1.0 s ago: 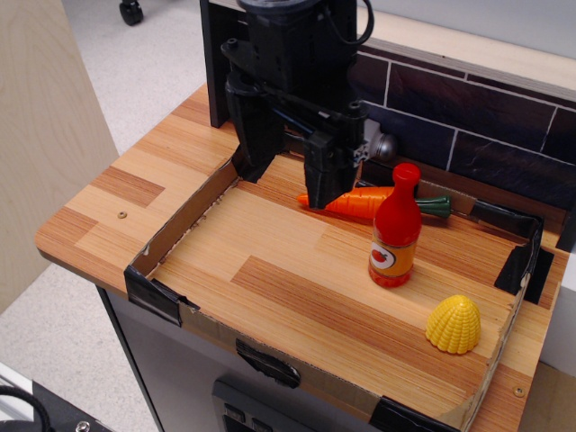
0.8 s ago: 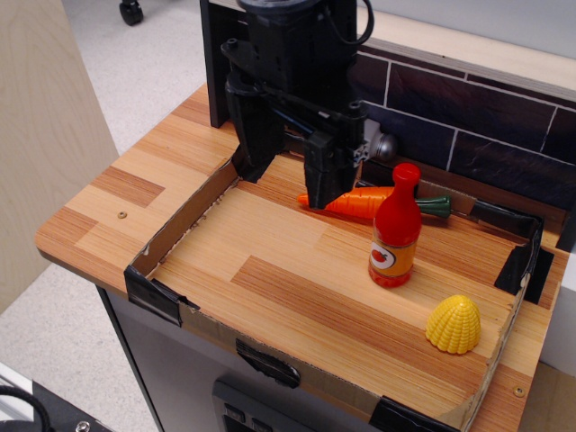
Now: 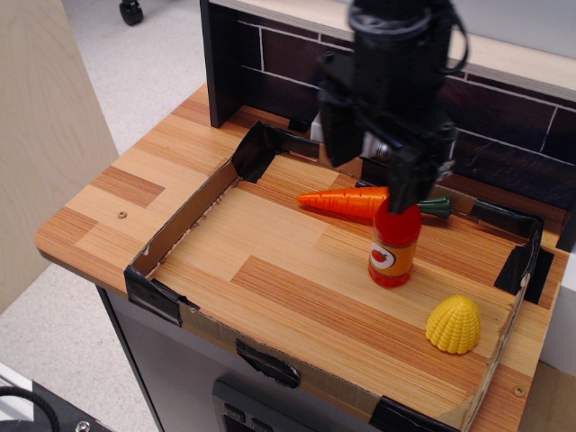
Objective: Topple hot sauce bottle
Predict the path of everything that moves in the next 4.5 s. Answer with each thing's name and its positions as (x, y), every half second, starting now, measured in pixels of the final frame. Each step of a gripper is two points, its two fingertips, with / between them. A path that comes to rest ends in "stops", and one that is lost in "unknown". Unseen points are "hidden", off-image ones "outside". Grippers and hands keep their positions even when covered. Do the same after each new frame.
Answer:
red hot sauce bottle: (395, 230) (397, 231) (400, 232) (376, 237) (352, 242) (357, 258) (370, 266) (366, 277) (362, 288) (363, 290)
black robot gripper: (339, 164)/(399, 211) (372, 168)/(423, 205) (400, 186)/(435, 209) (392, 184)/(424, 206) (383, 182)/(413, 203) (402, 204)/(428, 227) (426, 222)/(447, 247) (414, 236)/(444, 269) (403, 249)/(441, 291) (402, 245)/(448, 293)

